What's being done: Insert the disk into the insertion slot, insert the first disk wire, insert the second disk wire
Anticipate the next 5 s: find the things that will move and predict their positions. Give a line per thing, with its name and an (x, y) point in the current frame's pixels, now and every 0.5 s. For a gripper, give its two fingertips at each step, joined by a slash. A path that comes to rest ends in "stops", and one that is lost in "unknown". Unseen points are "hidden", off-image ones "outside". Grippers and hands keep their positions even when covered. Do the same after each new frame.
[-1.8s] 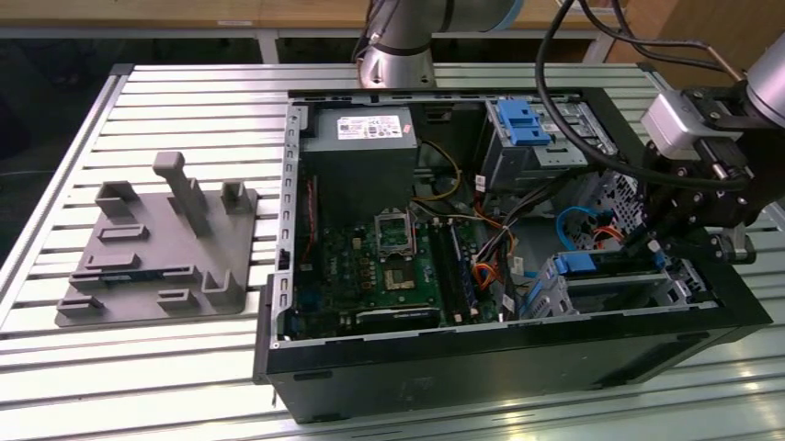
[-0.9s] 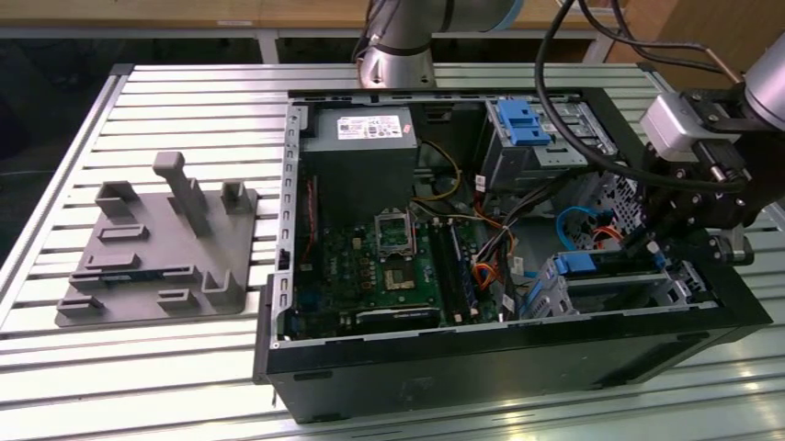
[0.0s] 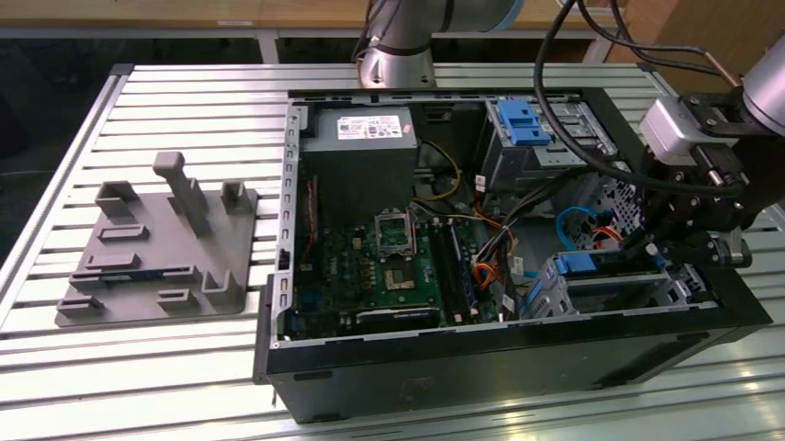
gripper: (631, 254)/(633, 260) (630, 256)/(633, 261) (629, 249)/(637, 266) (634, 235)/(646, 258) (636, 224)/(648, 247) (636, 224)/(648, 247) (636, 224)/(648, 247) (636, 224)/(648, 247) (636, 224)/(648, 247) (636, 220)/(648, 242) (633, 210)/(645, 231)

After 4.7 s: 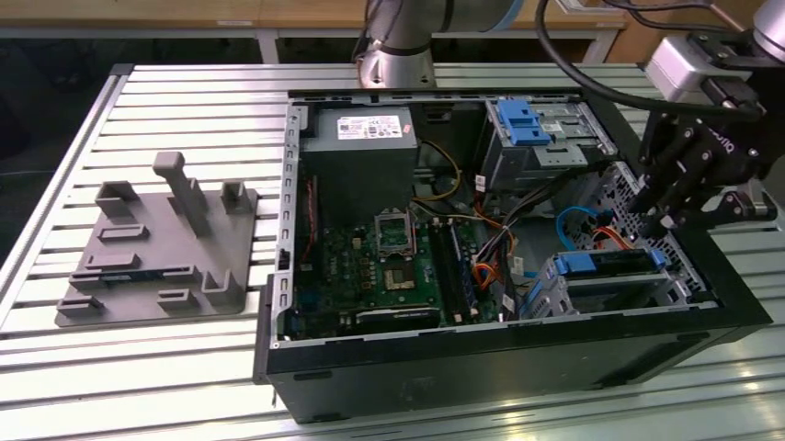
gripper: (635, 216)/(647, 238) (632, 208)/(644, 228) (633, 211)/(646, 231) (634, 214)/(649, 233) (627, 204)/(642, 221) (621, 198)/(635, 214) (618, 200)/(633, 216) (620, 203)/(637, 218) (619, 204)/(637, 219) (611, 205)/(629, 220) (600, 206)/(617, 221)

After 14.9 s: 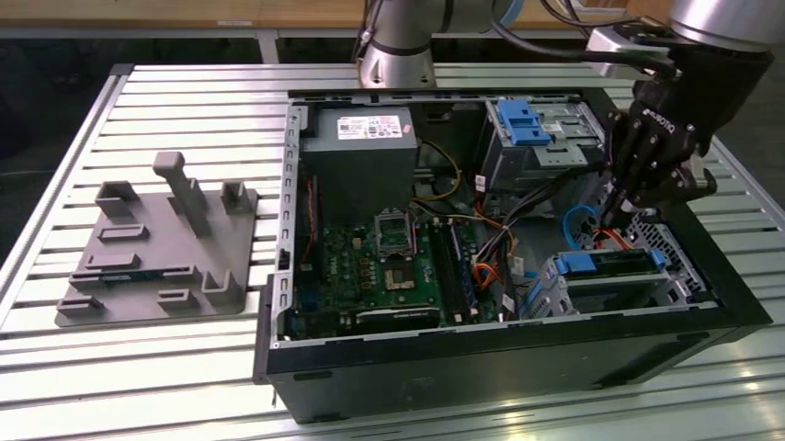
gripper: (608, 223)/(611, 227) (612, 225)/(615, 229) (612, 226)/(615, 230) (611, 228)/(614, 233) (614, 236)/(617, 241) stops

